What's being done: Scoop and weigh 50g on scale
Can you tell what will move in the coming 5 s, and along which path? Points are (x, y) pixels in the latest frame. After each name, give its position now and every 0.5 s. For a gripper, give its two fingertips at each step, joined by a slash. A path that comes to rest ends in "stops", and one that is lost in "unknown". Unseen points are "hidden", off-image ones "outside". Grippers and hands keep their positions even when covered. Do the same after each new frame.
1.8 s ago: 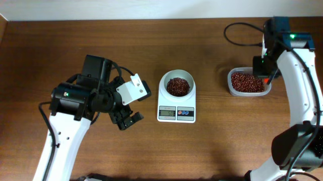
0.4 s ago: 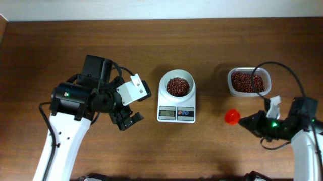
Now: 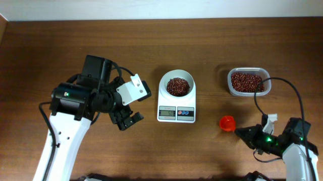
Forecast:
orange measuring scoop: (234, 128) (235, 129) (233, 131) (233, 136) (234, 140) stops
robot's right gripper: (236, 131)/(236, 131) (238, 131)/(241, 136) (235, 126)/(245, 140) (240, 122)/(248, 133) (261, 84)/(267, 91) (266, 73)/(265, 84) (244, 72)/(255, 81) (231, 86)/(256, 84) (232, 105)/(258, 99) (228, 111)/(254, 105) (223, 113)/(248, 107)

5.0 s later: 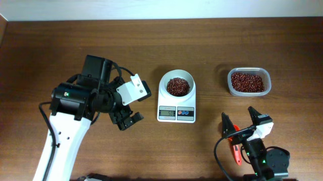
robot's left gripper: (130, 93)/(143, 118) (130, 93)/(143, 118) (130, 93)/(143, 118) (130, 93)/(143, 118) (130, 93)/(143, 118) (130, 93)/(143, 118) (130, 93)/(143, 118) (130, 93)/(143, 118) (127, 109)/(139, 134) (121, 119)/(134, 147) (111, 112)/(132, 135)
robot's right gripper: (223, 113)/(248, 107) (222, 114)/(247, 109) (228, 112)/(256, 108) (230, 111)/(258, 108) stops

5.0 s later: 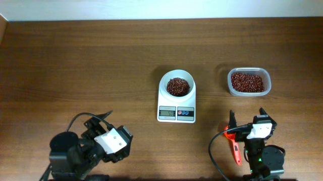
robot's left gripper: (111, 112)/(132, 135) (94, 110)/(124, 118) (89, 110)/(119, 115) (93, 108)/(121, 112) (96, 108)/(123, 113) (98, 108)/(125, 113) (101, 108)/(128, 114) stops

